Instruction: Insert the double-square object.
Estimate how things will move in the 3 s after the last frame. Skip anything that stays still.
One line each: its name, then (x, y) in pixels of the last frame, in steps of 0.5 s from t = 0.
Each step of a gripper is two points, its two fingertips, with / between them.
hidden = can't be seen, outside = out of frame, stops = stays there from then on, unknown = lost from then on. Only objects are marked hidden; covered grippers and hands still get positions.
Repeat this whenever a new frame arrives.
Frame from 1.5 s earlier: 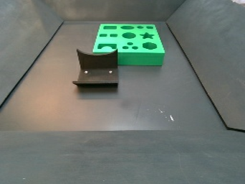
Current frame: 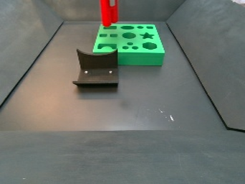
red double-square object: (109, 7) (108, 8) (107, 9) (106, 11) (107, 21) (108, 30) (108, 35)
robot gripper: (113, 6)/(106, 5) (110, 7)/(106, 6) (107, 8)/(106, 6) (105, 9)/(106, 7) (106, 19)/(107, 17) (106, 28)/(107, 26) (107, 33)/(108, 30)

